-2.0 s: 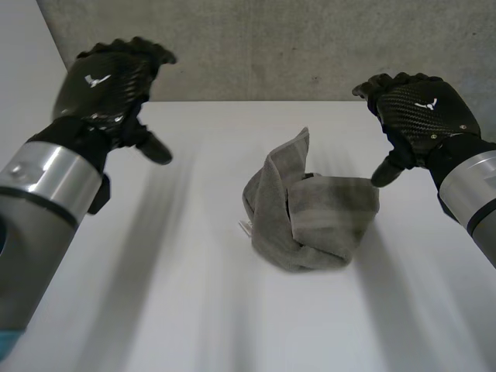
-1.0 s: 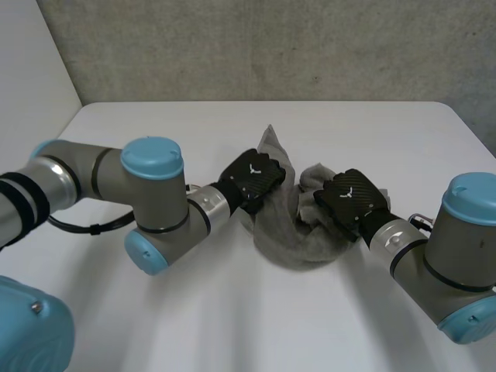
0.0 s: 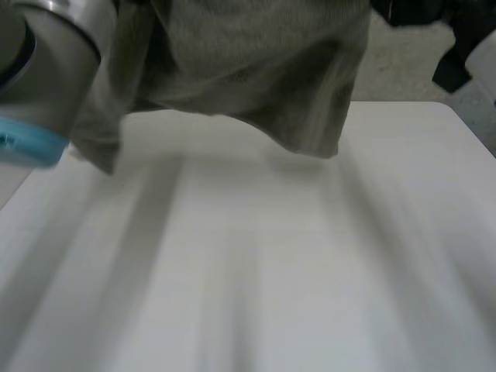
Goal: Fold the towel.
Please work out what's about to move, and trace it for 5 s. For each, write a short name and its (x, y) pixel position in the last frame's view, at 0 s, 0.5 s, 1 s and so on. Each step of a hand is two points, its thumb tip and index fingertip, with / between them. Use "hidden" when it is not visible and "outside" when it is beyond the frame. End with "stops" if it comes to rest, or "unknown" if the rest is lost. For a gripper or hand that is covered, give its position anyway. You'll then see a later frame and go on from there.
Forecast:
gray towel: (231, 62) (234, 173) (234, 216) (234, 214) (234, 214) (234, 214) (235, 215) (236, 217) (235, 218) (253, 84) (239, 141)
left hand: outside (184, 250)/(209, 206) (157, 244)/(185, 195) (138, 245)/(170, 192) (136, 253)/(174, 202) (137, 258)/(172, 208) (141, 240)/(168, 201) (156, 235)/(177, 209) (138, 212)/(160, 188) outside (89, 188)/(102, 167)
right hand: outside (364, 258)/(312, 196) (333, 270)/(284, 222) (316, 270)/(280, 239) (323, 258)/(305, 239) (344, 245)/(327, 226) (348, 240)/(330, 221) (358, 242)/(341, 223) (355, 226)/(332, 209) outside (374, 189)/(354, 166)

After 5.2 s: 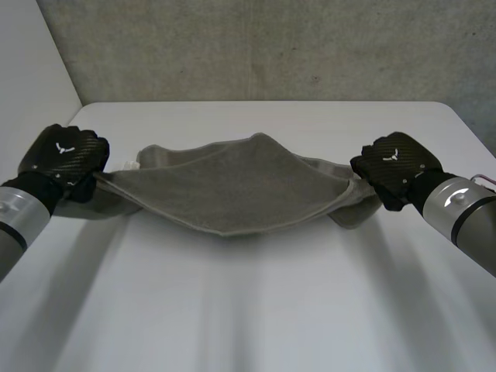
gray towel: (230, 186) (236, 218) (236, 218) (235, 215) (235, 215) (241, 182) (249, 140) (247, 124) (248, 128) (251, 185) (255, 204)
left hand: (89, 188)/(102, 167) (118, 244)/(130, 223) (117, 235)/(129, 215) (115, 232)/(126, 214) (113, 231)/(125, 212) (81, 178)/(92, 159) (50, 97)/(59, 77) (93, 69)/(101, 50) (96, 101)/(106, 82) (100, 150)/(111, 131) (124, 173)/(137, 141)
right hand: (374, 189)/(354, 166) (374, 257)/(335, 207) (325, 250)/(290, 223) (328, 244)/(305, 226) (338, 247)/(316, 230) (391, 173)/(371, 150) (443, 66)/(425, 35) (388, 78)/(373, 47) (395, 109)/(380, 79) (409, 147)/(391, 122) (390, 175)/(369, 140)

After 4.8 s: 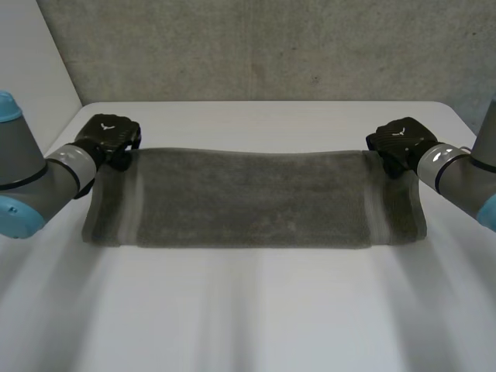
gray towel: (254, 199) (255, 210) (255, 210) (254, 210) (299, 214) (319, 218) (303, 218) (287, 219) (286, 219) (285, 219) (274, 218)
left hand: (125, 163)/(136, 146) (122, 188)/(139, 135) (113, 213)/(136, 150) (114, 215)/(138, 153) (110, 214)/(133, 149) (144, 218)/(170, 152) (207, 225)/(237, 161) (270, 232)/(305, 170) (237, 243)/(263, 180) (204, 253)/(221, 189) (186, 236)/(199, 169)
right hand: (388, 169)/(370, 146) (394, 185)/(367, 130) (400, 241)/(364, 183) (404, 237)/(378, 198) (422, 185)/(401, 155) (417, 178)/(394, 141) (391, 221)/(363, 170) (365, 264)/(332, 199) (364, 263)/(335, 208) (362, 262)/(337, 217) (311, 260)/(284, 221)

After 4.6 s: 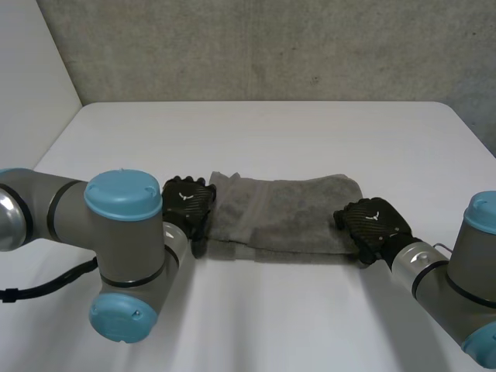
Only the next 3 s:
gray towel: (285, 219) (271, 218) (257, 217) (254, 221) (255, 222) (251, 221) (246, 222)
left hand: (198, 255)/(213, 191) (184, 231)/(196, 164) (170, 207)/(178, 136) (197, 191)/(206, 119) (242, 211)/(254, 146) (231, 237)/(242, 178) (213, 238)/(224, 179)
right hand: (362, 262)/(337, 219) (298, 260)/(271, 221) (234, 258)/(205, 224) (257, 244)/(230, 192) (309, 225)/(294, 158) (284, 226)/(273, 162) (270, 230)/(260, 169)

